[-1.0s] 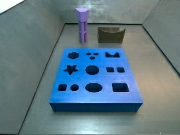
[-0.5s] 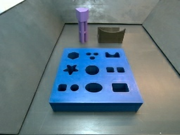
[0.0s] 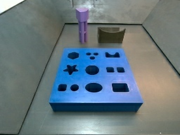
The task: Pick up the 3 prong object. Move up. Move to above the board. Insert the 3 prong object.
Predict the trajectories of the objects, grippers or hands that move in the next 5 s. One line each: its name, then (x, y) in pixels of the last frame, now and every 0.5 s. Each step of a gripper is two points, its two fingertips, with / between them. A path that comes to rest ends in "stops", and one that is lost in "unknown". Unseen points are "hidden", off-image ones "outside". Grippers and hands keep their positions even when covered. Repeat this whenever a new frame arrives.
purple three-prong peg: (83, 24) (83, 24) (83, 24) (83, 24) (82, 24) (82, 25) (81, 20) (80, 11) (78, 3) (80, 0) (86, 0)
gripper: (94, 7)/(75, 8) (91, 10)/(72, 9) (94, 14)/(76, 13) (93, 19)/(75, 17) (88, 17)/(80, 17) (87, 18)/(79, 17) (87, 12)/(78, 12) (85, 4)/(76, 3) outside outside outside

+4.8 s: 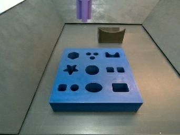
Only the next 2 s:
purple three-prong peg: (84, 0) (89, 1) (92, 12) (91, 24) (92, 30)
gripper: outside outside outside (98, 18)/(85, 17) (98, 23)/(86, 21)

